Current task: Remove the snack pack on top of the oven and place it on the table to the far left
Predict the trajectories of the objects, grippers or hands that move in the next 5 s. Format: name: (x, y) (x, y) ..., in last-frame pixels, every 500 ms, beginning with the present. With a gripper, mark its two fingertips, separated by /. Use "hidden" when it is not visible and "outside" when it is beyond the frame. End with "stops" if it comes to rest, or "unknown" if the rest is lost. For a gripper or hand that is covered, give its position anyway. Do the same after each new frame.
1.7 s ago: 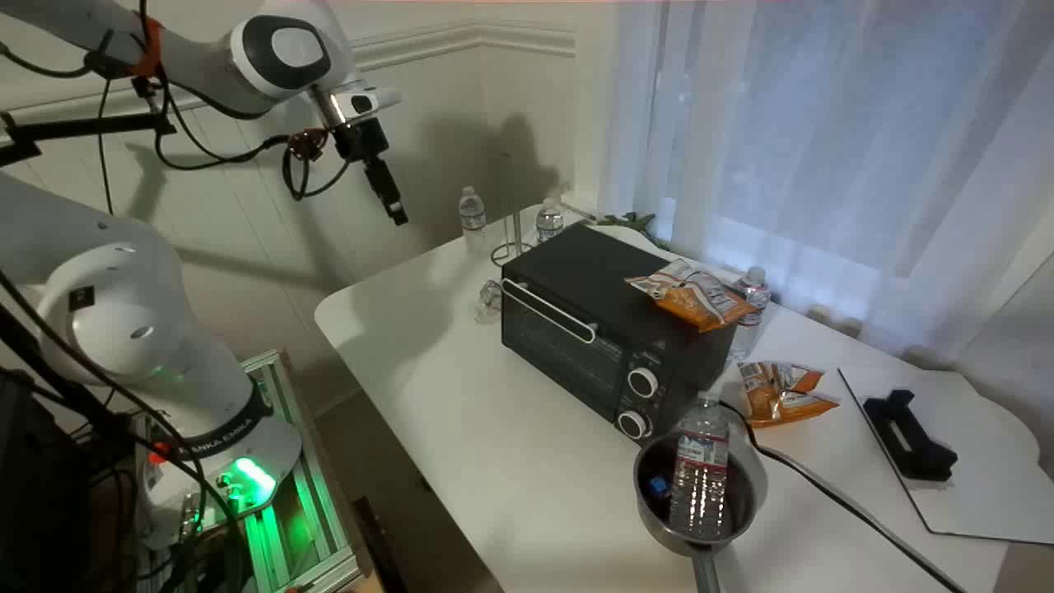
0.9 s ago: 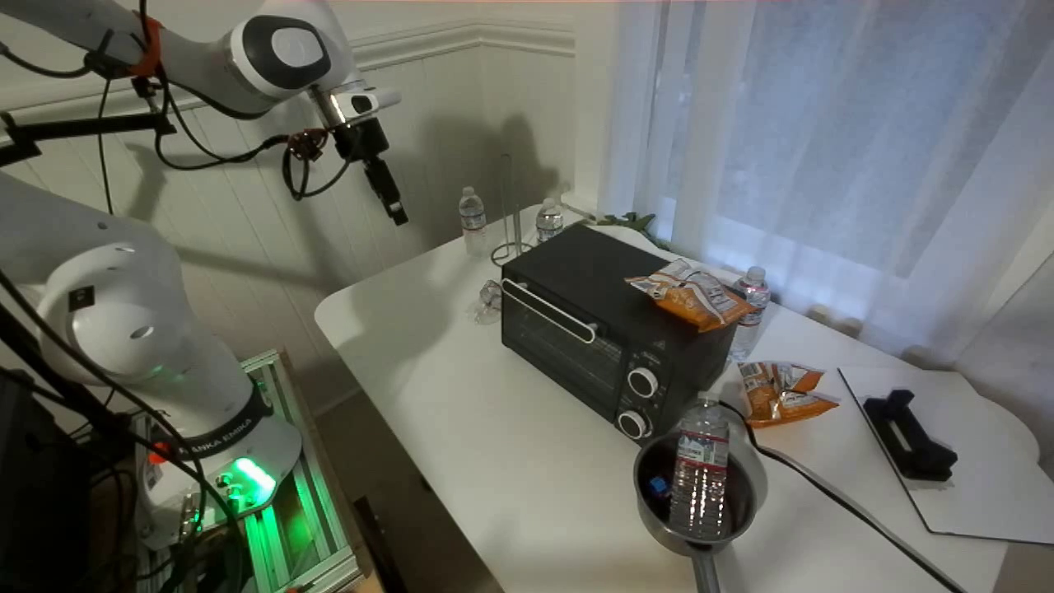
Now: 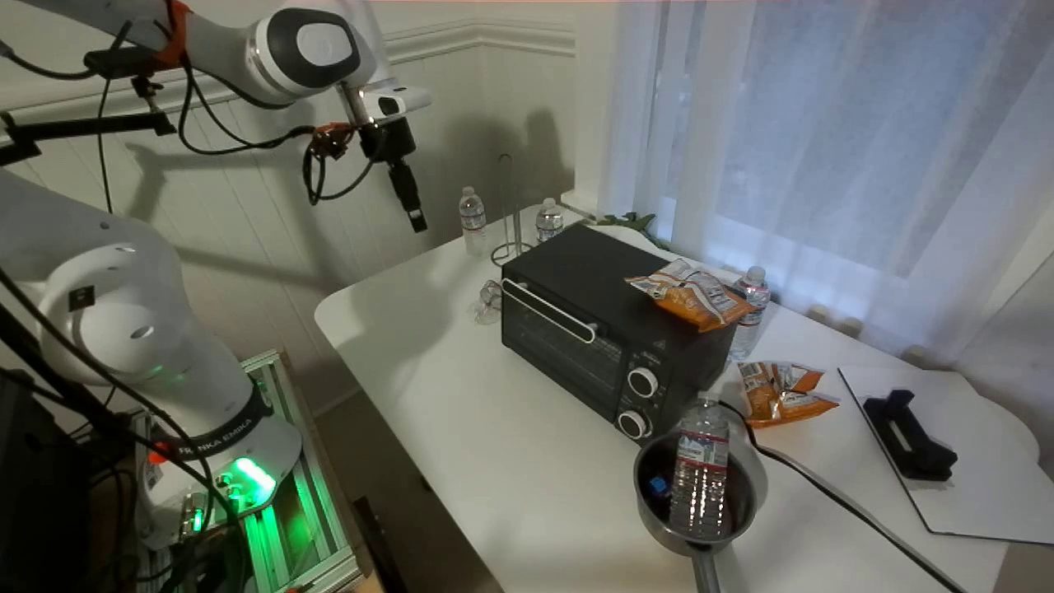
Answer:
gripper: (422, 229)/(419, 217) (486, 232)/(482, 217) (557, 243)/(546, 227) (605, 251)/(587, 247) (606, 252)/(589, 249) (624, 251)/(603, 255) (640, 258)/(616, 268) (650, 267)/(622, 281) (656, 267)/(628, 284) (664, 278)/(641, 292) (659, 282)/(652, 286)

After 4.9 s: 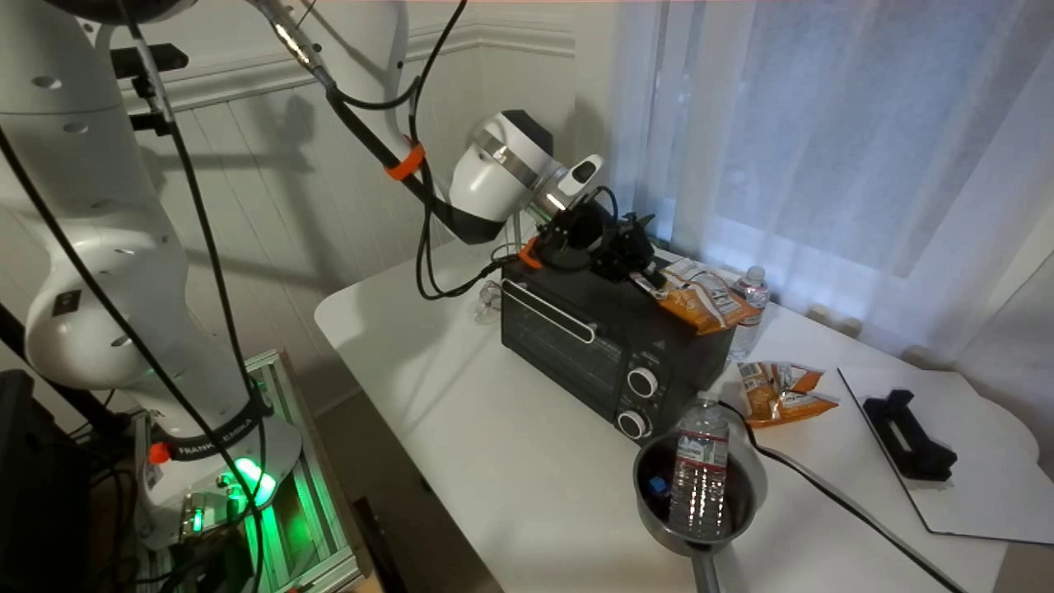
orange and white snack pack: (697, 296) (686, 272) (665, 246) (579, 215) (492, 184) (468, 201) (443, 217) (423, 234) stops
gripper: (662, 282)/(650, 289) (656, 278)/(655, 279) (647, 223)/(646, 223) (569, 175)/(568, 175) (483, 167)/(483, 167) (450, 171)/(450, 171) (449, 176)/(448, 176) (417, 227)/(416, 228) (423, 227)/(423, 227) (417, 218)/(416, 218) (413, 226)/(412, 226)

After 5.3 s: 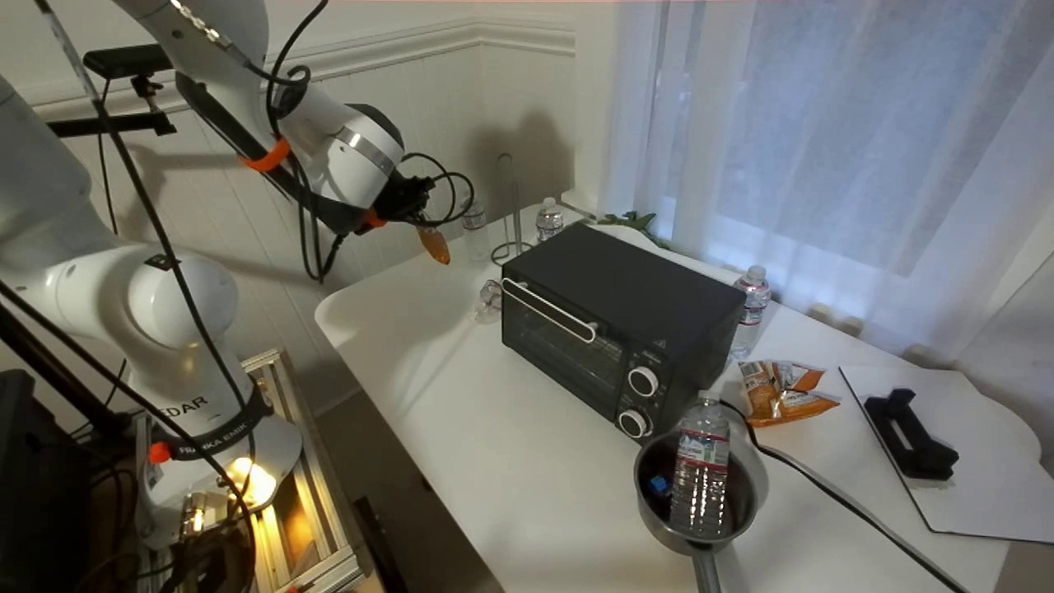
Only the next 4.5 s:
orange and white snack pack: (427, 231) (431, 231) (430, 237) (435, 242) (443, 247) (450, 268) (451, 282) stops
gripper: (421, 221)/(421, 221) (426, 220)/(426, 220) (425, 226)/(425, 227) (431, 231)/(430, 231) (439, 236)/(439, 237) (439, 258)/(438, 259) (432, 276)/(429, 278) (428, 272)/(407, 281) (445, 291)/(408, 295) (429, 288)/(391, 285)

